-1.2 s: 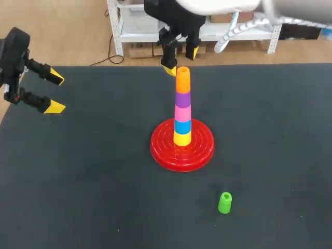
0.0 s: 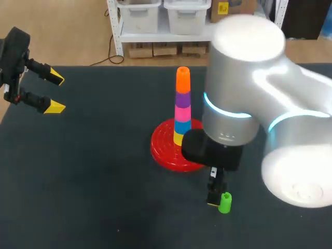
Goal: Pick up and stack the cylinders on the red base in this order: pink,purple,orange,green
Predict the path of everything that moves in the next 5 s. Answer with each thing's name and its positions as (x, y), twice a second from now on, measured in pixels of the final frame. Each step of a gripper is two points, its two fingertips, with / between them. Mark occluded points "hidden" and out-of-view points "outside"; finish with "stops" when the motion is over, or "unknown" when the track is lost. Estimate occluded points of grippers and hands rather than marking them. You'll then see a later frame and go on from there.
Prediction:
green cylinder: (225, 203) (225, 203) (225, 203) (224, 200) (223, 180) (223, 133) (209, 104) (196, 74) (185, 58) (182, 62) (184, 64)
robot's right gripper: (213, 201)/(219, 170) (218, 205)/(222, 174) (224, 208)/(227, 177) (223, 205)/(226, 182) (220, 182)/(222, 173) (225, 126)/(229, 117) (205, 57)/(210, 48) (186, 58)/(191, 50) (182, 55)/(187, 47) (178, 58)/(183, 51) (181, 63)/(186, 56)

